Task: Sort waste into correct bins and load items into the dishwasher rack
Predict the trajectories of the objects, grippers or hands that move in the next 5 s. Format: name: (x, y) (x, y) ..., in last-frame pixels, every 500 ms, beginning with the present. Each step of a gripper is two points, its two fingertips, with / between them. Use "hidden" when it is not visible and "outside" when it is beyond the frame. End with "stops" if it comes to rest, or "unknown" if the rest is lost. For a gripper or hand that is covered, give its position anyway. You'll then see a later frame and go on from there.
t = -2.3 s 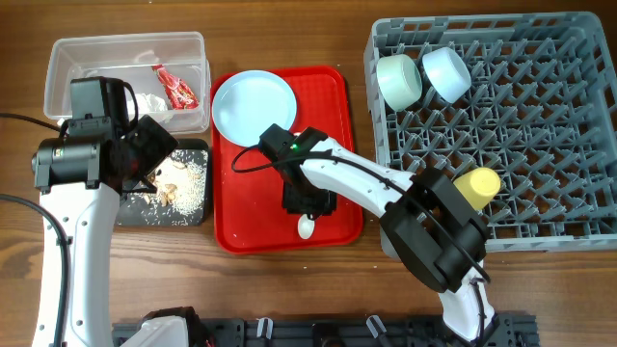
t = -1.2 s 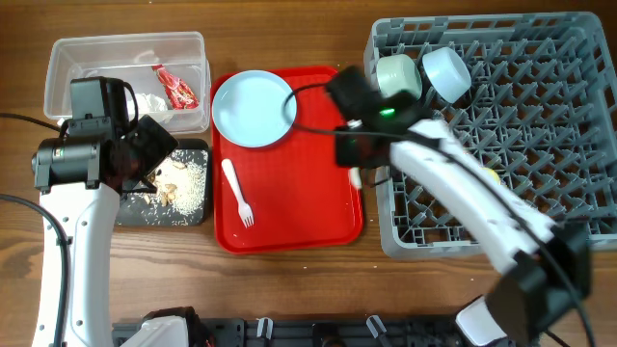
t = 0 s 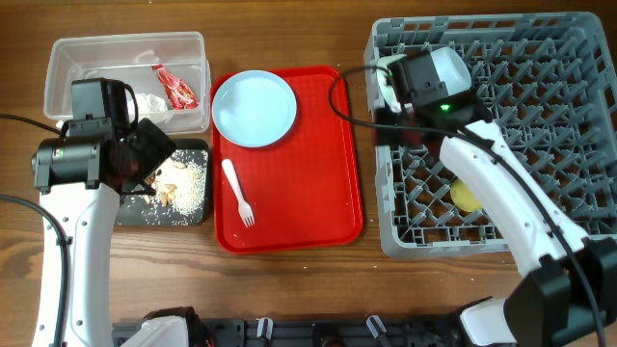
white plastic fork: (237, 193) (237, 193) (238, 192) (273, 175) (354, 138) hidden hidden (397, 152) stops
light blue plate: (254, 108) (254, 108) (254, 108) (254, 108) (254, 108) (254, 108) (254, 108) (257, 111) (266, 117) (321, 110) (398, 103)
robot's left gripper: (121, 185)/(160, 147) (86, 205)/(119, 159) (83, 207)/(115, 160) (84, 207)/(116, 160) (93, 198)/(125, 152) (116, 183)/(154, 142) stops
robot's right gripper: (371, 125)/(397, 123) (248, 182)/(276, 164) (237, 202)/(256, 187) (264, 191)/(267, 190) (350, 134)/(354, 133) (397, 165)/(403, 165) (357, 97)/(388, 94) (279, 112)/(309, 105) (298, 128)/(309, 129) (345, 116)/(345, 116) (506, 90)/(506, 90)

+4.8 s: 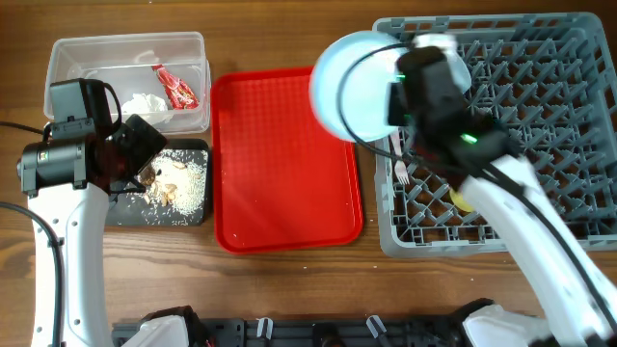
light blue plate: (362, 86) (439, 122) (446, 128) (442, 129) stops
robot's left gripper: (117, 183)/(154, 142) (118, 178)/(155, 137) (129, 170)/(168, 131) (195, 159)/(242, 149) (178, 202)/(229, 195) (167, 218)/(219, 215) (167, 218)/(219, 215) (167, 218)/(219, 214) (167, 218)/(219, 214) (163, 220)/(216, 215) (157, 180)/(207, 179)
robot's right gripper: (422, 83)/(423, 83) (505, 119)/(506, 119) (438, 123)/(472, 121) (422, 140)/(463, 142) (430, 188)/(481, 188) (435, 194)/(487, 196) (449, 177)/(505, 173) (433, 178)/(486, 173) stops

